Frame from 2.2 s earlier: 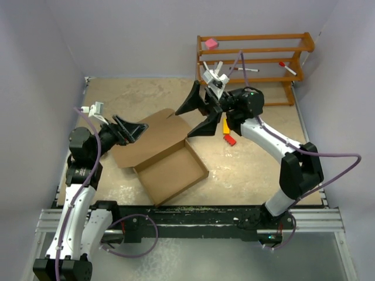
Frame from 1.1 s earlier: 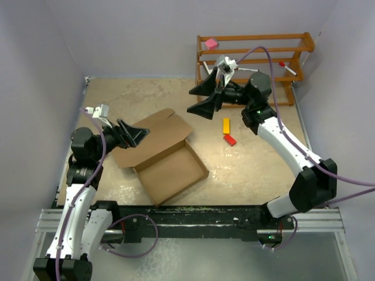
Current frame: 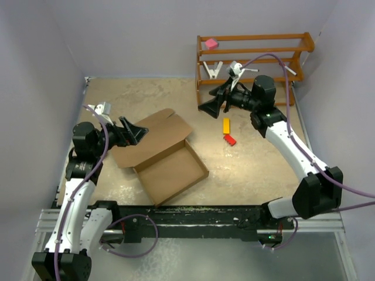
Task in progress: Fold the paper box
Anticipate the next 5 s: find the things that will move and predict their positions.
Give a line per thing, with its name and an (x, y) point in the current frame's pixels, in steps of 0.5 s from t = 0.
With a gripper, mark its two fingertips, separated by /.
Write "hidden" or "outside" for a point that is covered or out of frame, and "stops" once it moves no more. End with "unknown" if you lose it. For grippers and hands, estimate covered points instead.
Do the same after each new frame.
brown cardboard box: (160, 155) (160, 155) (160, 155) (160, 155) (163, 151) (171, 146) (173, 139) (172, 140) stops
robot's left gripper: (133, 129)/(147, 129) (132, 144)/(146, 140) (122, 156)/(136, 145) (114, 165)/(125, 150) (124, 151)/(130, 143) (135, 138)/(135, 138) (136, 128)/(136, 128) (135, 130)/(135, 130) stops
robot's right gripper: (199, 105)/(209, 92) (204, 128)/(211, 111) (201, 135)/(208, 122) (201, 135)/(208, 123) (212, 126)/(220, 115) (221, 119)/(230, 109) (234, 116)/(246, 112) (227, 129)/(236, 123) (226, 136)/(235, 128) (225, 138)/(233, 131) (230, 138)/(233, 135)

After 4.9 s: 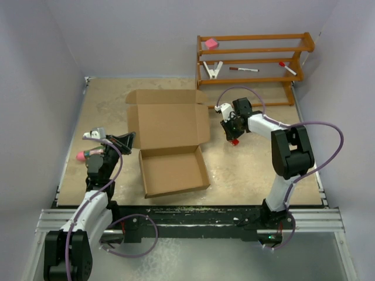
red toy brick: (233, 140) (207, 149) (193, 160) (193, 166) stops
yellow block: hidden (227, 125) hidden (227, 125) (227, 125) (227, 125) (227, 123) (216, 116) (187, 148) (179, 164) (179, 164)
robot's right gripper: (230, 138)/(232, 136) (211, 133)/(213, 129) (186, 168)/(187, 154) (215, 127)/(223, 117) (223, 124)/(236, 122) (222, 128)/(231, 127) (227, 127)/(231, 126) (219, 115)/(222, 112) (186, 155)/(186, 151) (182, 167)/(181, 153) (202, 137)/(203, 122)

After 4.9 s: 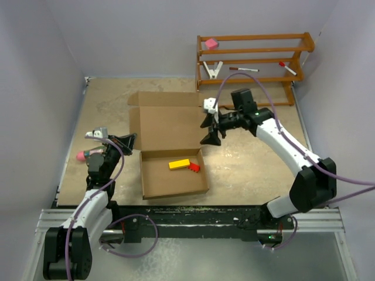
brown cardboard box: (172, 142) (172, 142) (173, 142) (173, 142) (173, 142) (175, 142) (176, 142) (180, 140) (192, 130) (194, 131) (200, 125)
red toy brick: (193, 167) (194, 167) (194, 168) (195, 168) (195, 168) (196, 169) (197, 169) (201, 165) (216, 152) (217, 153) (223, 145)
yellow block: (179, 164) (179, 164) (180, 164) (180, 164) (180, 164) (182, 165) (183, 164) (187, 161) (199, 149) (200, 149) (206, 144)
robot's left gripper: (135, 133)/(135, 133) (135, 133)/(135, 133) (135, 133)/(135, 133) (136, 133)/(136, 133) (137, 133)/(137, 133) (138, 133)/(138, 133) (139, 133)/(139, 133) (139, 132)/(142, 133) (135, 117)/(148, 120) (144, 110)/(155, 113) (160, 108)/(160, 108)
robot's right gripper: (200, 143)/(200, 128) (210, 120)/(215, 102) (211, 121)/(216, 106) (218, 115)/(227, 100) (219, 117)/(228, 106) (221, 106)/(230, 98) (209, 118)/(214, 115) (214, 112)/(214, 112) (231, 104)/(231, 104) (231, 108)/(231, 108) (232, 105)/(232, 105)

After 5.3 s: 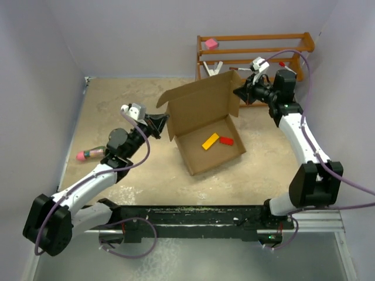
brown cardboard box: (203, 121) (197, 126) (198, 130) (199, 136) (199, 138) (198, 141) (196, 145) (196, 145) (196, 145) (197, 146) (197, 147)
red toy brick: (226, 140) (220, 155) (215, 163) (215, 163) (214, 161) (214, 162) (212, 161) (209, 157) (211, 157) (211, 159) (212, 161)
yellow block: (210, 141) (209, 155) (204, 157) (204, 157) (203, 156) (203, 157) (201, 157) (199, 153) (201, 153) (201, 155) (202, 157)
robot's left gripper: (168, 114)/(168, 114) (164, 111)/(164, 111) (169, 116)/(169, 116) (171, 128)/(171, 128) (170, 133)/(170, 133) (170, 135)/(170, 135) (169, 138)/(169, 138) (168, 141)/(168, 141) (168, 151)/(168, 151) (168, 154)/(168, 154) (167, 154)/(167, 154)
robot's right gripper: (233, 91)/(233, 91) (226, 103)/(226, 103) (227, 104)/(228, 104) (228, 112)/(228, 112) (226, 115)/(226, 115) (227, 119)/(227, 118) (224, 127)/(224, 127) (224, 131)/(224, 131) (226, 133)/(226, 133) (231, 153)/(236, 142) (241, 147)/(244, 124)

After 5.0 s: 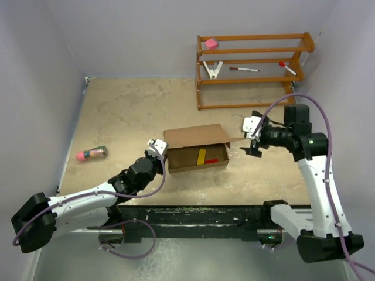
robot's left gripper: (167, 155)/(167, 155) (168, 155)/(168, 155) (168, 156)/(170, 157) (165, 159)/(175, 166) (179, 152)/(190, 157) (175, 153)/(184, 156) (175, 153)/(184, 156) (171, 153)/(186, 159) (165, 157)/(180, 160) stops
robot's right gripper: (240, 147)/(243, 124) (215, 148)/(213, 133) (213, 141)/(213, 141) (217, 152)/(217, 152) (218, 159)/(218, 158) (219, 164)/(218, 160) (223, 169)/(220, 153) (222, 161)/(223, 144) (230, 142)/(238, 134) (227, 140)/(231, 138) (226, 139)/(231, 137)

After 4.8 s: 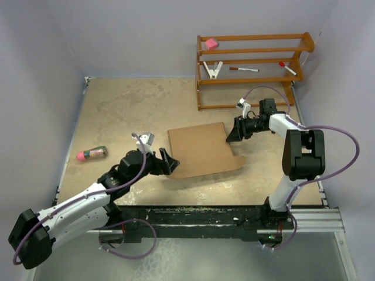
brown cardboard box: (202, 151) (202, 151) (202, 151) (202, 151) (203, 150) (203, 150) (202, 146) (197, 142) (188, 140) (183, 140) (182, 140)
robot's left gripper: (163, 160)/(178, 161) (164, 156)/(179, 157) (162, 158)/(173, 153) (167, 159)/(176, 152) (170, 159)/(179, 152) (177, 157)/(181, 152) (177, 156)/(180, 151) (169, 151)/(173, 145) (164, 146)/(170, 136) (162, 150)/(168, 137) (162, 150)/(168, 137)
robot's right gripper: (226, 140)/(231, 138) (226, 142)/(230, 142) (227, 142)/(229, 142) (229, 142)/(230, 142) (230, 142)/(231, 142) (230, 142)/(231, 142) (232, 142)/(235, 143) (244, 129)/(249, 121) (218, 147)/(219, 120) (195, 157)/(197, 133) (186, 160)/(188, 137)

